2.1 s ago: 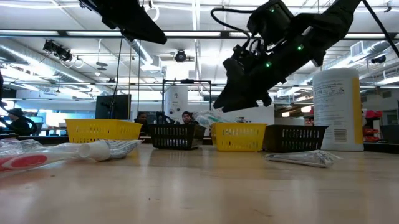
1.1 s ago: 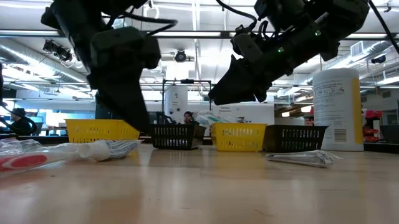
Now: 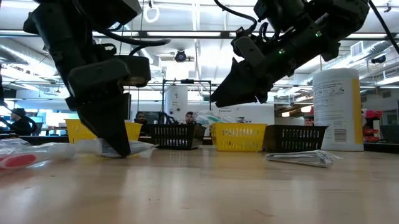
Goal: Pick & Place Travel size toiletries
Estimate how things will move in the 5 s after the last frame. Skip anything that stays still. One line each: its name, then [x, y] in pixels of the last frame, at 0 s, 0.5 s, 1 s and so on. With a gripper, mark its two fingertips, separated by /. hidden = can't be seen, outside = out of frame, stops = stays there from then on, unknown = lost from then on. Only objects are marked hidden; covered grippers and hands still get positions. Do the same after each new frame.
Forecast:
white toothpaste tube: [115, 148] [152, 146] [152, 146] [150, 146] [177, 133] [204, 113] [209, 110] [218, 110] [229, 112] [257, 99] [288, 89]
robot's left gripper: [122, 159]/[125, 159] [170, 124]/[172, 123] [151, 138]/[149, 139] [148, 156]/[146, 159] [174, 144]/[174, 145] [203, 119]/[204, 120] [210, 111]/[211, 112] [209, 111]/[212, 113] stops
robot's right gripper: [211, 99]/[216, 105] [215, 94]/[213, 97] [216, 94]/[213, 96] [217, 95]/[214, 98] [217, 93]/[217, 102] [215, 95]/[217, 104] [214, 99]/[215, 103] [215, 100]/[215, 103] [225, 113]/[225, 114] [277, 87]/[277, 87] [289, 88]/[291, 88]

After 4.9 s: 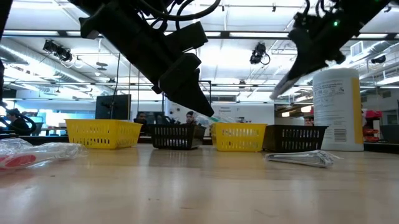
white toothpaste tube: [287, 82] [291, 117] hidden hidden hidden hidden hidden hidden hidden hidden hidden
clear packet of cotton swabs: [301, 159] [301, 159] [301, 159] [301, 159] [301, 159] [301, 159] [301, 159] [301, 159] [299, 159] [290, 158] [273, 146]
robot's left gripper: [206, 111]/[212, 114] [206, 111]/[212, 114] [206, 111]/[212, 114] [193, 77]/[197, 76] [156, 42]/[153, 34] [130, 80]/[120, 71] [99, 100]/[77, 91] [96, 82]/[68, 69] [113, 78]/[90, 68] [142, 65]/[128, 59] [160, 45]/[153, 37]
robot's right gripper: [289, 79]/[290, 79] [290, 115]/[292, 115] [282, 112]/[287, 111] [254, 73]/[257, 80] [265, 67]/[263, 77] [284, 97]/[276, 109] [286, 111]/[278, 123] [284, 109]/[277, 120] [307, 118]/[298, 131] [303, 167]/[297, 166] [296, 167]/[294, 167]

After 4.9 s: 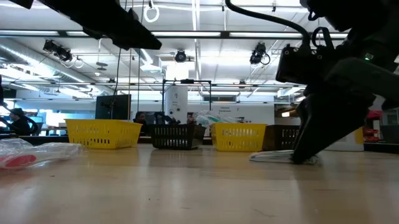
clear packet of cotton swabs: [284, 157] [230, 101] [194, 65] [190, 63] [187, 61] [179, 72] [170, 86] [175, 108] [177, 122] hidden hidden
robot's left gripper: [159, 47]/[152, 40] [162, 50]/[159, 37] [169, 65]/[175, 49] [173, 69]/[179, 54] [180, 60]/[183, 50] [181, 58]/[182, 55] [169, 82]/[171, 81] [172, 105]/[175, 104] [173, 118]/[178, 117] [175, 118]/[182, 117] [197, 96]/[203, 88]
robot's right gripper: [298, 167]/[295, 166] [240, 120]/[240, 119] [199, 68]/[200, 66] [197, 69]/[199, 67] [194, 70]/[196, 67] [193, 68]/[195, 66] [204, 88]/[209, 82] [206, 94]/[213, 86] [205, 94]/[211, 88] [203, 97]/[208, 93] [207, 103]/[212, 102]

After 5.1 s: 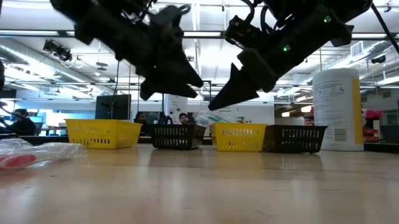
red toothbrush in clear wrapper: [30, 157] [30, 157] [30, 157] [31, 157] [38, 156] [52, 152] [95, 143] [142, 130] [179, 115] [195, 112] [202, 113]
robot's left gripper: [197, 95]/[203, 85] [112, 103]/[128, 89] [53, 130]/[76, 121] [51, 150]/[76, 140] [62, 154]/[80, 148] [82, 150]/[94, 145] [125, 135]/[135, 129] [175, 106]/[182, 100] [194, 86]/[201, 79] [200, 78]/[207, 70] [200, 77]/[206, 71]
robot's right gripper: [210, 107]/[215, 105] [216, 114]/[220, 112] [216, 114]/[219, 112] [213, 118]/[216, 116] [213, 119]/[215, 117] [213, 119]/[215, 117] [210, 117]/[212, 117] [208, 112]/[215, 122] [188, 83]/[196, 97] [189, 95]/[194, 102] [191, 97]/[191, 98]

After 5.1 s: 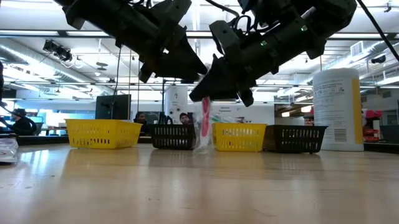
red toothbrush in clear wrapper: [204, 113] [236, 92] [237, 101] [238, 116] [232, 123] stops
white toothpaste tube: [3, 151] [3, 151] [3, 151] [3, 151] [3, 151] [3, 151] [3, 151] [3, 151] [3, 151] [30, 151] [32, 151]
robot's left gripper: [200, 77]/[206, 71] [198, 79]/[207, 71] [198, 79]/[207, 71] [197, 79]/[206, 72] [199, 80]/[207, 72] [191, 88]/[194, 80] [72, 117]/[47, 113] [29, 130]/outside [29, 134]/outside [39, 145]/outside [50, 155]/[10, 161]
robot's right gripper: [191, 98]/[192, 99] [221, 83]/[221, 84] [225, 91]/[225, 91] [226, 114]/[227, 114] [222, 110]/[229, 111] [221, 83]/[224, 90] [225, 79]/[226, 86] stops

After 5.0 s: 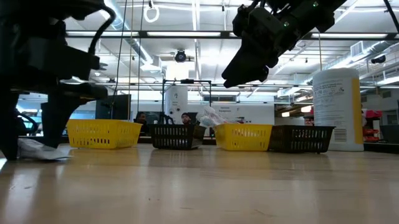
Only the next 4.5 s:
white toothpaste tube: [32, 151] [81, 141] [157, 115] [162, 115] [180, 147] [180, 147] [179, 147] [201, 134] [257, 101] [288, 103]
robot's left gripper: [50, 155]/[10, 161] [81, 150]/[64, 154] [166, 115]/[164, 117] [171, 115]/[170, 116] [177, 111]/[178, 111] [175, 113]/[175, 112] [174, 114]/[174, 114] [169, 117]/[169, 117] stops
robot's right gripper: [224, 78]/[226, 86] [210, 79]/[211, 89] [192, 102]/[194, 112] [190, 102]/[193, 106] [193, 107]/[195, 110] [201, 141]/[202, 139] [198, 149]/[198, 148] [198, 144]/[198, 144] [264, 102]/[264, 102] [299, 94]/[299, 94]

